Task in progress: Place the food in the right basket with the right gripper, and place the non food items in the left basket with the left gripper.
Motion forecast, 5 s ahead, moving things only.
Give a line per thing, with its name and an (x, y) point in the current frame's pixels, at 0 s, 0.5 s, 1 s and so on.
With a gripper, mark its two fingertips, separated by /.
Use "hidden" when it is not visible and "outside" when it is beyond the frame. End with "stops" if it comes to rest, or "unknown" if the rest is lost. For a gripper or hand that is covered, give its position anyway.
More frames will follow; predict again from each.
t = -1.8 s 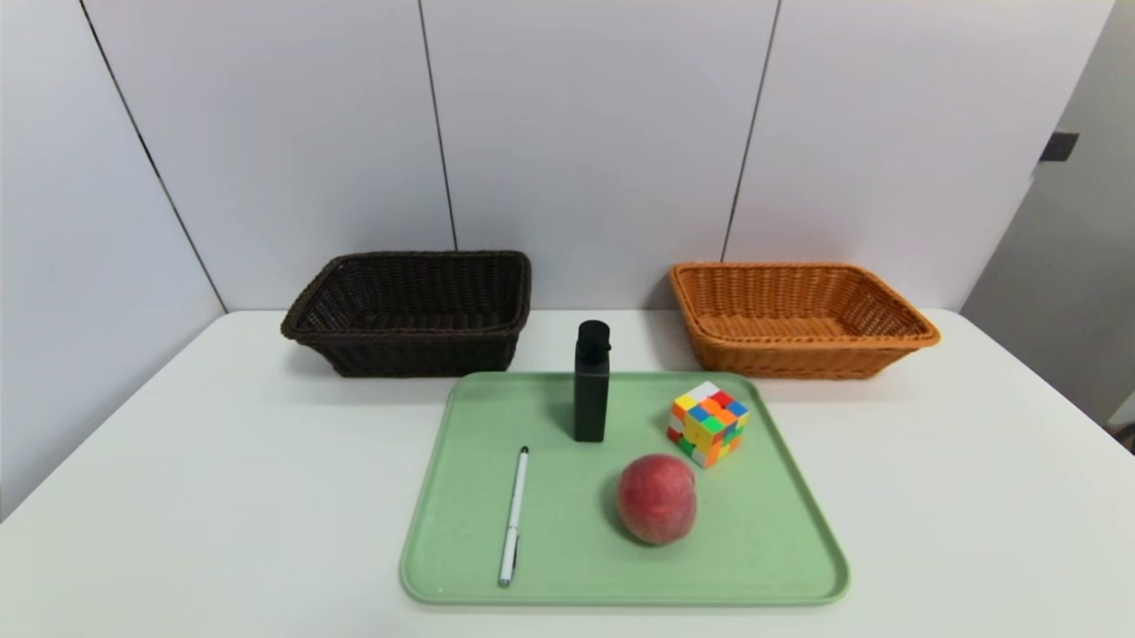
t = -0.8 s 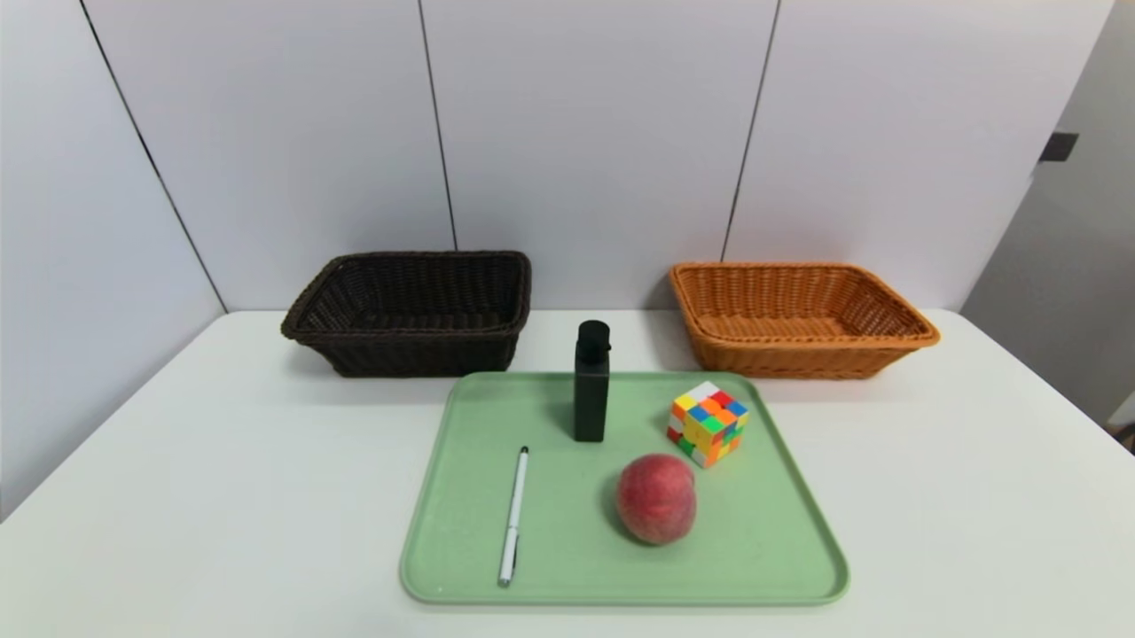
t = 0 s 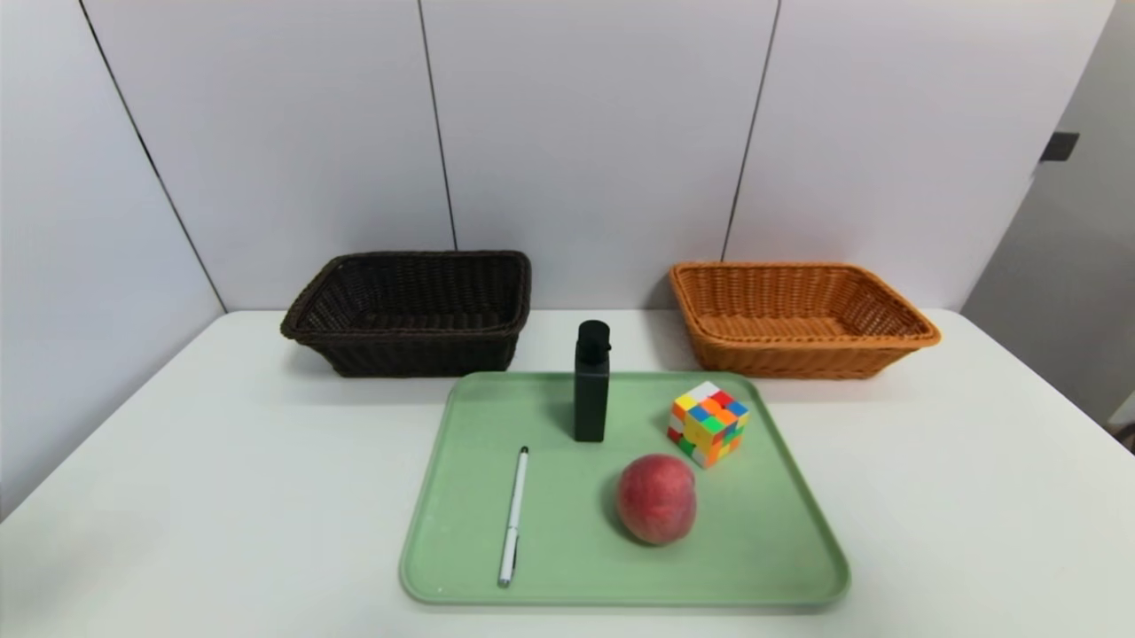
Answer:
red peach: (656, 498) (656, 498) (656, 498) (656, 498) (656, 498) (656, 498) (655, 499) (655, 500) (665, 498) (710, 389) (812, 204)
robot's left gripper: outside (79, 317)/(194, 322) (157, 367)/(269, 368) (176, 366)/(284, 378) (197, 363)/(301, 376) (201, 373)/(305, 387) (203, 376)/(306, 391) (208, 381)/(311, 396) (211, 382)/(314, 397) (211, 381)/(314, 397) (233, 382)/(333, 400)
robot's right gripper: outside (920, 291)/(1023, 304) (714, 417)/(831, 408) (650, 464)/(761, 450) (628, 494)/(734, 478) (614, 508)/(717, 491) (607, 511)/(707, 495) (612, 507)/(690, 495) (626, 505)/(689, 495) (658, 428)/(729, 424) (766, 198)/(824, 217)

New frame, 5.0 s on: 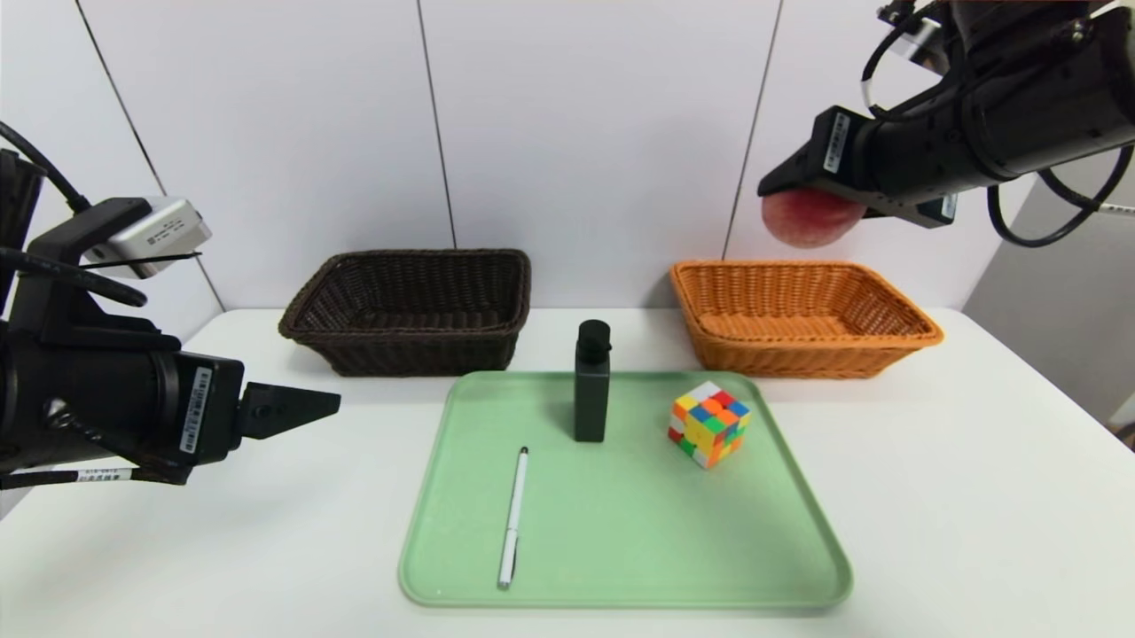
red peach: (812, 204) (797, 251) (787, 283) (778, 299) (771, 314) stops
robot's left gripper: (233, 382)/(333, 400) (255, 363)/(353, 380) (269, 347)/(365, 362) (291, 349)/(383, 363) (299, 350)/(391, 364) (300, 347)/(391, 358) (279, 335)/(373, 346) (260, 352)/(365, 373) (321, 377)/(431, 392) (384, 402)/(493, 413) (421, 396)/(525, 405)
robot's right gripper: (766, 198)/(824, 217) (776, 230)/(823, 248) (764, 275)/(806, 289) (761, 291)/(801, 305) (755, 300)/(800, 314) (753, 287)/(810, 306) (787, 223)/(860, 249) (901, 187)/(1005, 223) outside outside (920, 363)/(1016, 348)

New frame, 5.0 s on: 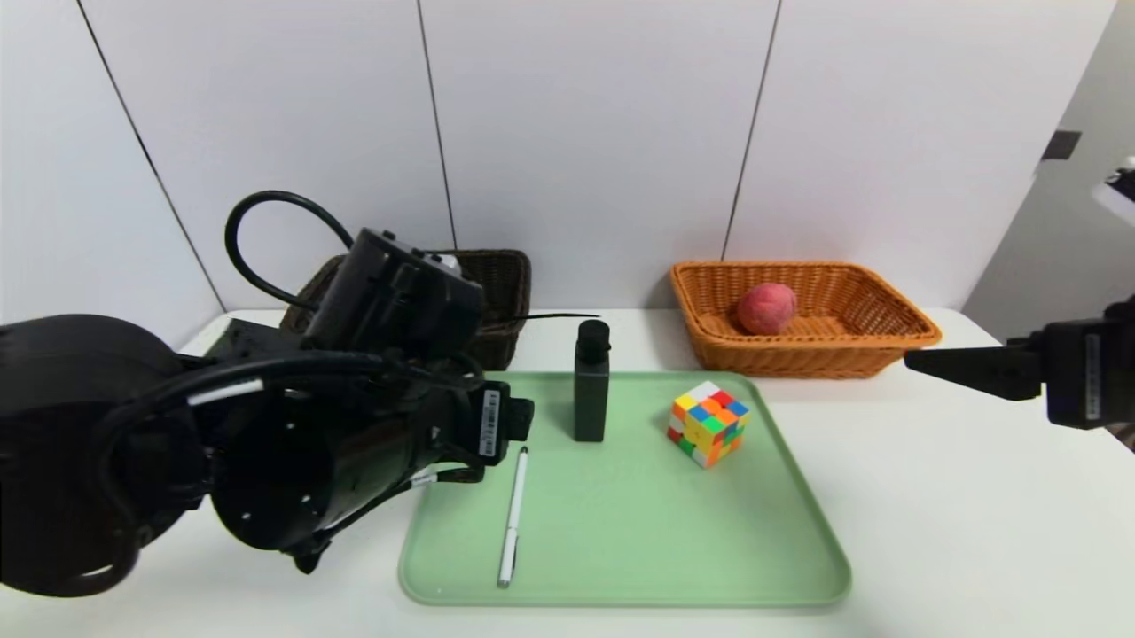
robot's left gripper: (421, 396)/(525, 405) (483, 400)/(582, 412) (534, 407)/(631, 422) (548, 415)/(641, 428) (544, 404)/(631, 412) (549, 393)/(634, 397) (543, 389)/(624, 392) (545, 384)/(624, 386) (538, 382)/(616, 383) (551, 379)/(607, 380) (566, 378)/(593, 379)
robot's right gripper: (920, 363)/(1016, 348) (891, 332)/(987, 327) (886, 325)/(980, 324) (883, 328)/(977, 326) (880, 333)/(974, 330) (875, 334)/(968, 330) (873, 339)/(966, 334) (873, 342)/(965, 337) (866, 357)/(957, 350) (861, 361)/(952, 352) (858, 365)/(949, 355)

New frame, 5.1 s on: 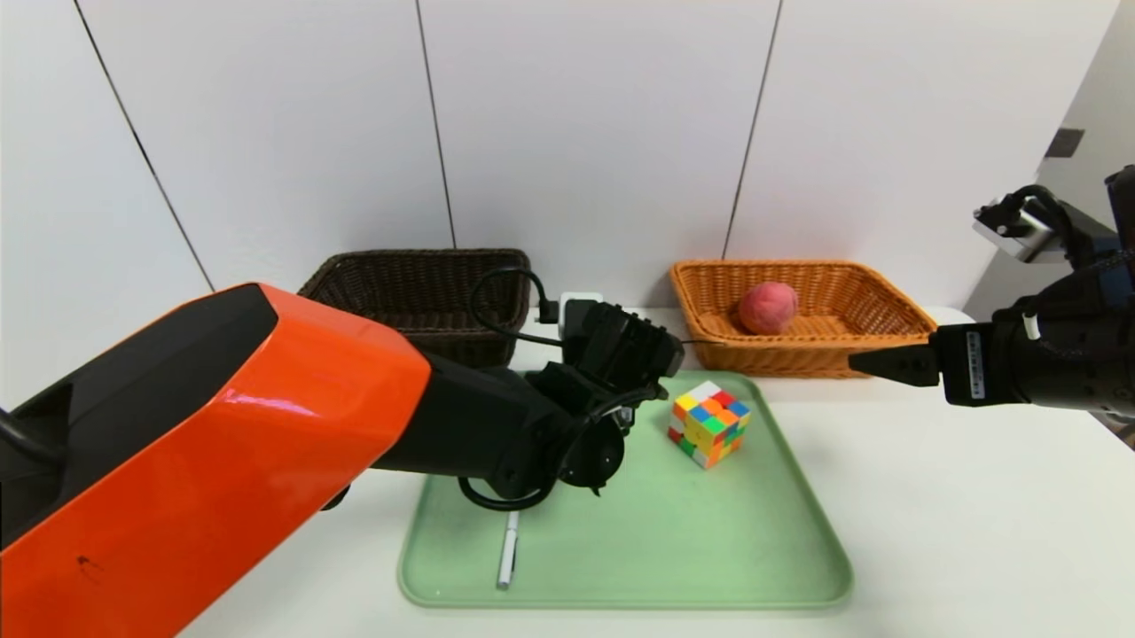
black bottle: hidden hidden hidden (401, 191) (390, 223) (382, 278) (389, 293) stops
robot's left gripper: (566, 377)/(593, 378) (569, 368)/(598, 370) (585, 322)/(620, 326) (476, 242)/(509, 241) (377, 235)/(406, 231) (372, 275)/(397, 271) (377, 294)/(402, 291) (380, 304)/(404, 301) (375, 304)/(415, 299) (354, 280)/(414, 273) (299, 219)/(387, 214)
robot's right gripper: (858, 365)/(948, 356) (859, 370)/(949, 361) (856, 371)/(946, 363) (853, 370)/(943, 361) (844, 363)/(933, 355) (839, 365)/(927, 357) (836, 364)/(924, 357) stops

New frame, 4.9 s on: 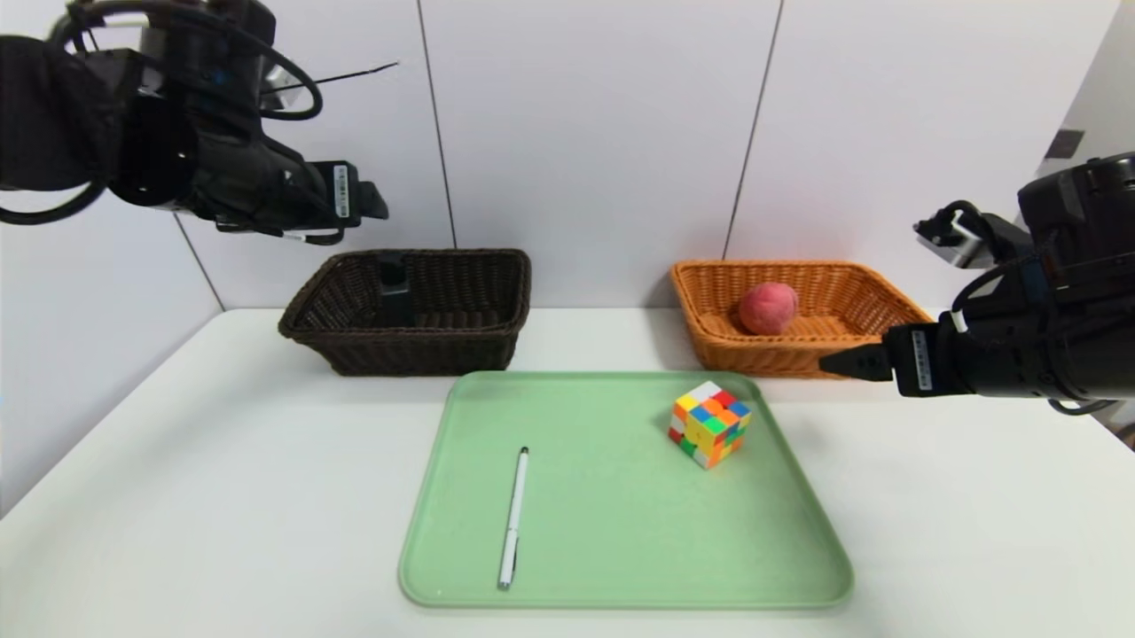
robot's left gripper: (296, 216)/(381, 211) (367, 317)/(474, 313) (437, 388)/(544, 402) (455, 422)/(560, 444) (468, 434)/(567, 457) (464, 463)/(559, 493) (481, 454)/(576, 477) (475, 473)/(572, 485) (473, 484)/(570, 491) (466, 494)/(563, 505) (470, 496)/(566, 506)
robot's right gripper: (830, 367)/(916, 359) (831, 373)/(917, 366) (817, 366)/(899, 359) (802, 310)/(877, 304) (857, 302)/(942, 292) (877, 314)/(967, 302) (881, 321)/(972, 308) (882, 323)/(972, 311) stops

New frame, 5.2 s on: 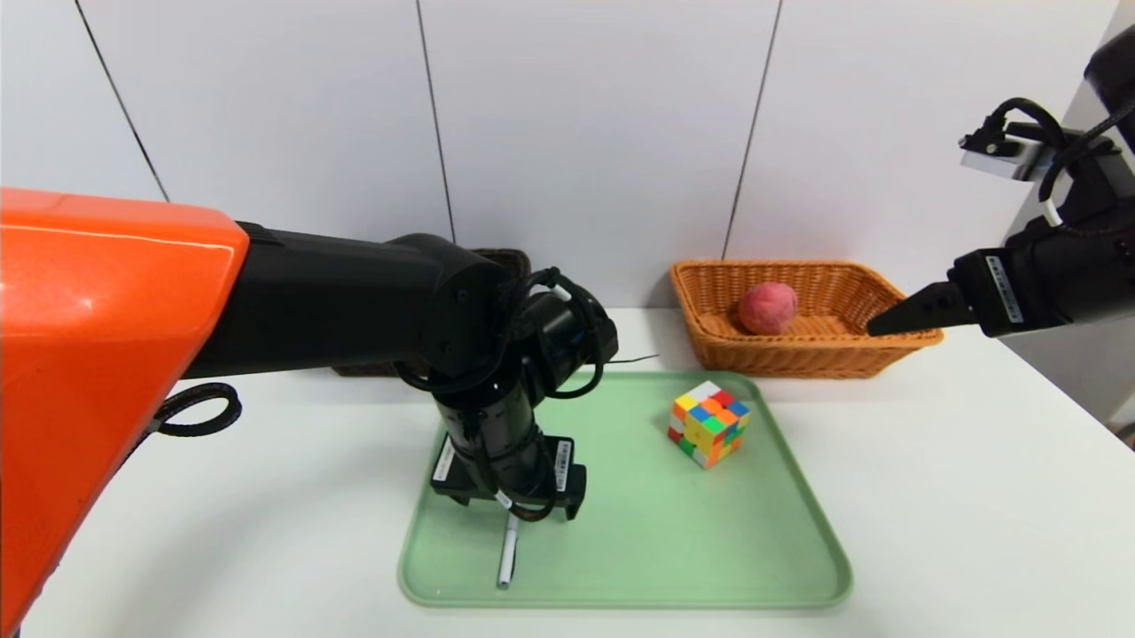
white pen: (514, 517) (514, 517) (514, 517) (514, 517) (513, 517) (513, 516) (525, 488) (519, 405) (497, 313) (423, 283) (369, 260)
robot's left gripper: (470, 497)/(567, 507) (468, 502)/(564, 514) (469, 504)/(564, 516) (469, 504)/(564, 516) (496, 507)/(536, 512) (518, 507)/(521, 507) (526, 473)/(528, 474) (561, 397)/(564, 397) (489, 290)/(492, 290) (393, 249)/(396, 248) (352, 251)/(354, 251)
robot's right gripper: (879, 332)/(969, 319) (879, 333)/(970, 319) (879, 334)/(969, 320) (878, 334)/(968, 320) (879, 332)/(969, 318) (880, 331)/(970, 317) (881, 334)/(971, 319) (887, 338)/(977, 323) (891, 334)/(982, 320) (894, 333)/(985, 319) (900, 333)/(993, 318)

